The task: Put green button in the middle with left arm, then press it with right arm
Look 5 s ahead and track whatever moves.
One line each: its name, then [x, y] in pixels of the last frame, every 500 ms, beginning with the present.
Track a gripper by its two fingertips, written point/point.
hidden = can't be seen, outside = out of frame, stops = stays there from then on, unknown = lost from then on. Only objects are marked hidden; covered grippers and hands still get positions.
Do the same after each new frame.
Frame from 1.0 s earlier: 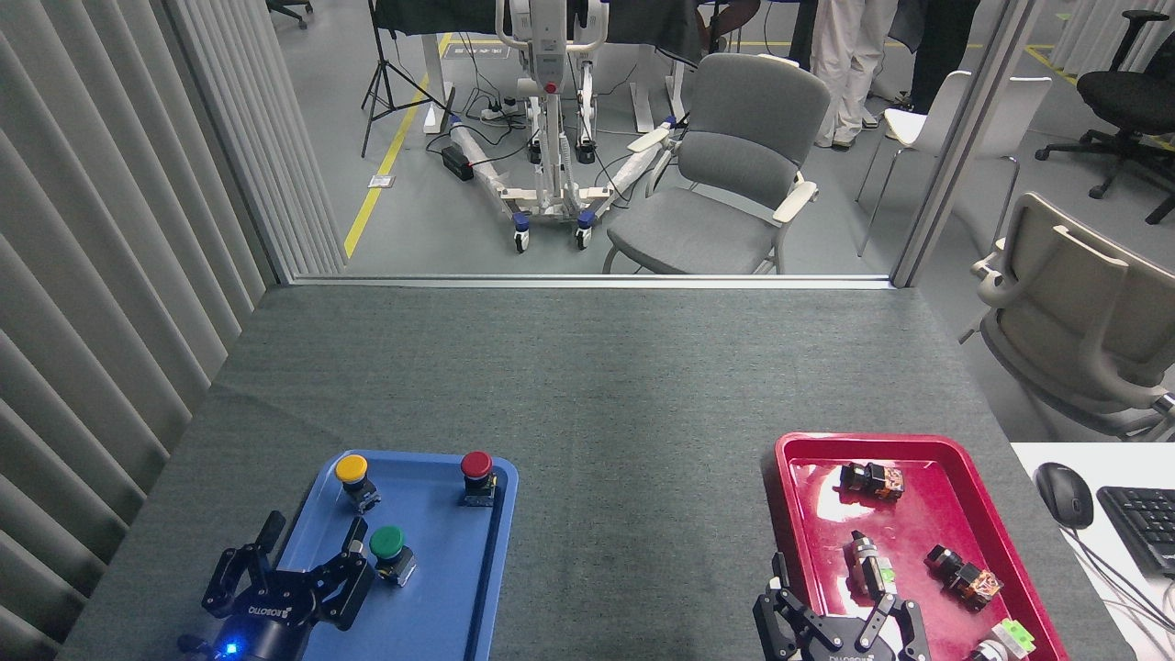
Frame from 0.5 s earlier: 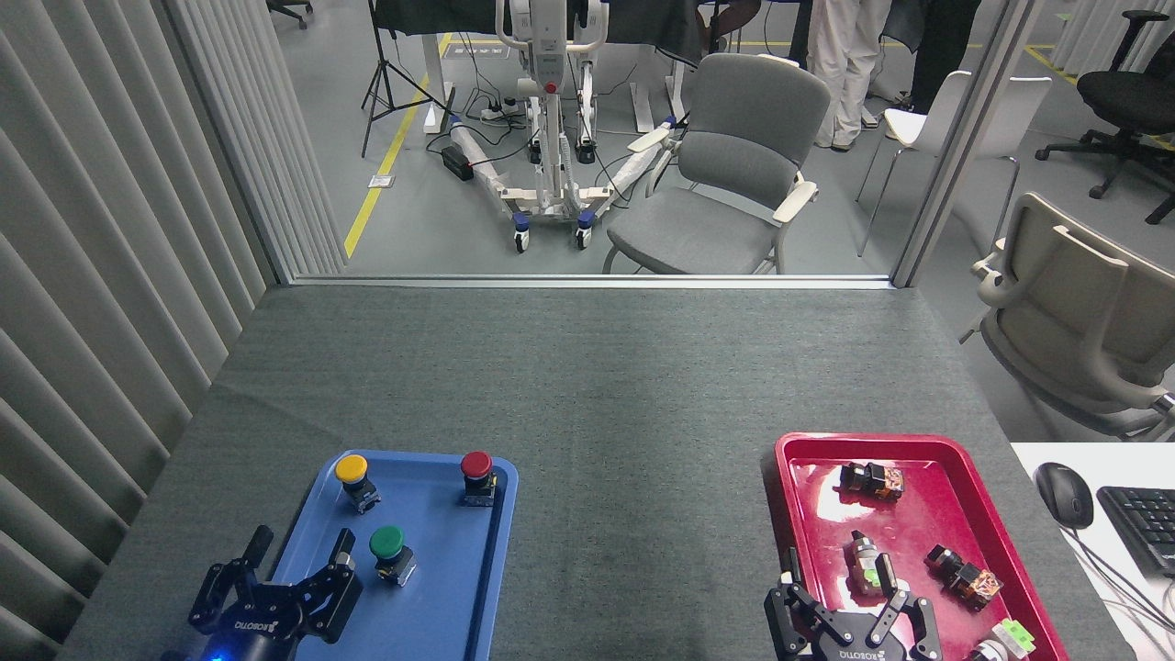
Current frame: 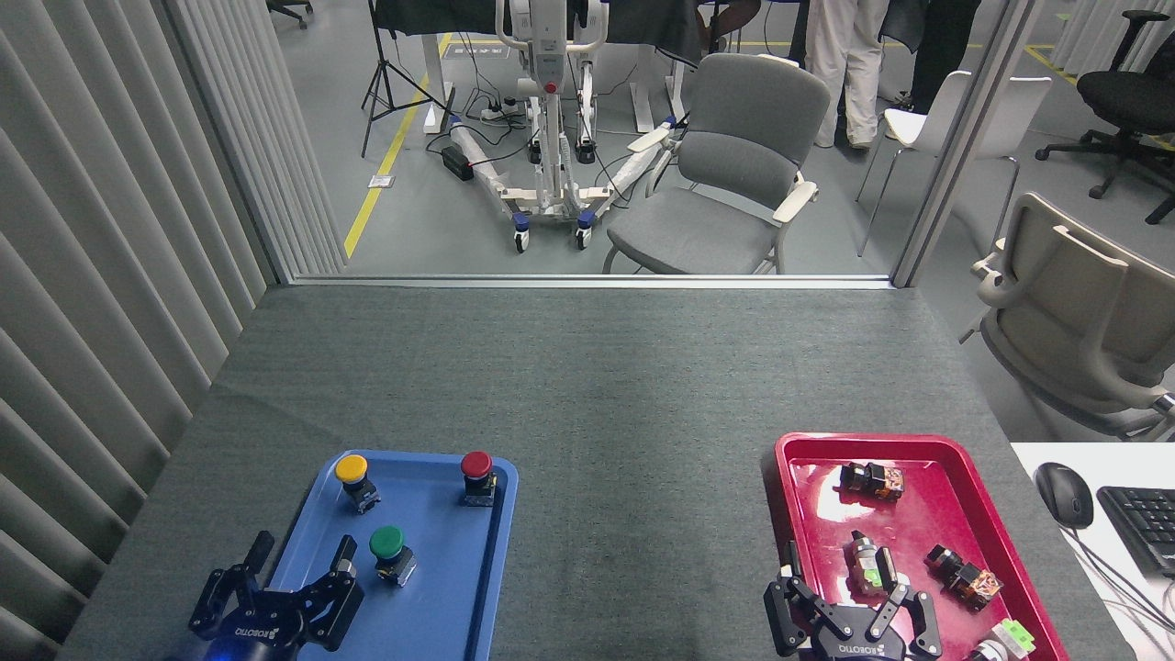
green push button: [391, 555] [391, 555] [391, 555] [391, 555] [391, 555] [391, 555] [391, 555] [391, 554] [407, 530] [612, 533] [657, 550]
robot's left gripper: [277, 528]/[352, 533] [277, 522]/[353, 528] [281, 525]/[356, 532] [283, 531]/[358, 539] [283, 529]/[357, 536] [284, 535]/[358, 542] [336, 552]/[402, 572] [382, 527]/[405, 535] [412, 524]/[412, 524] [649, 512]/[649, 512] [649, 526]/[701, 576]

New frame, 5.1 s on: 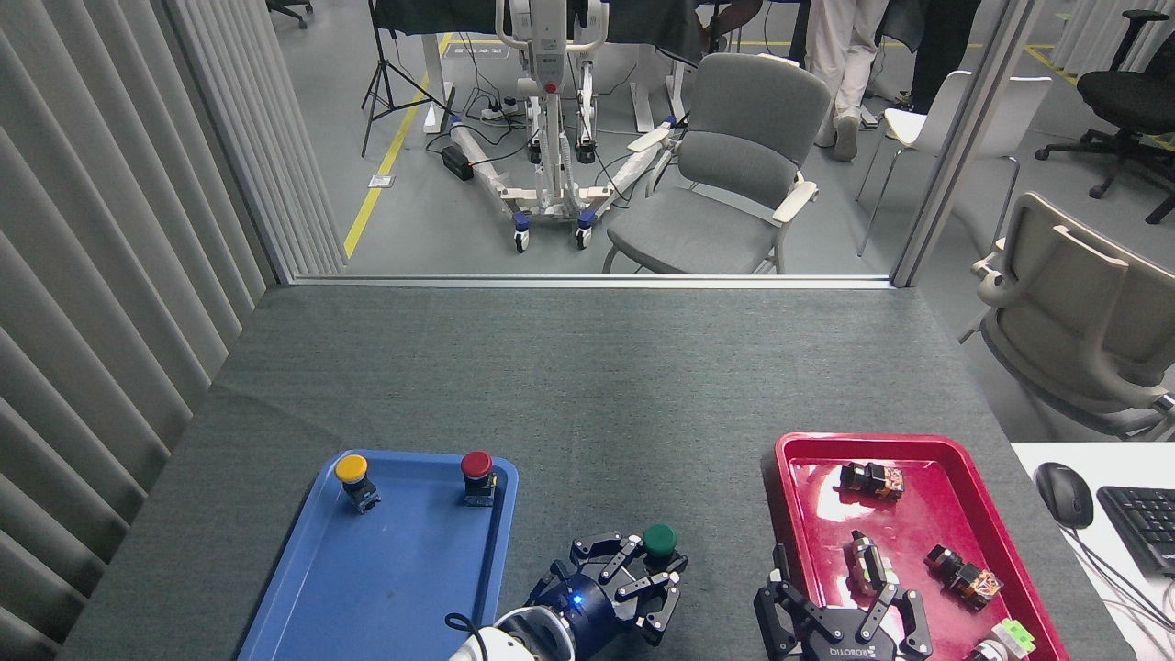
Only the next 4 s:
robot's left gripper: [648, 525]/[701, 576] [600, 501]/[659, 544] [348, 543]/[427, 550] [335, 546]/[414, 551] [333, 537]/[412, 541] [313, 552]/[394, 555] [289, 562]/[371, 563] [264, 565]/[347, 563] [244, 562]/[328, 556]
robot's right gripper: [862, 549]/[778, 548] [841, 537]/[776, 537] [723, 511]/[723, 511] [684, 521]/[684, 521] [661, 542]/[661, 542] [668, 532]/[658, 534] [759, 514]/[678, 519] [846, 569]/[761, 568] [853, 578]/[768, 578]

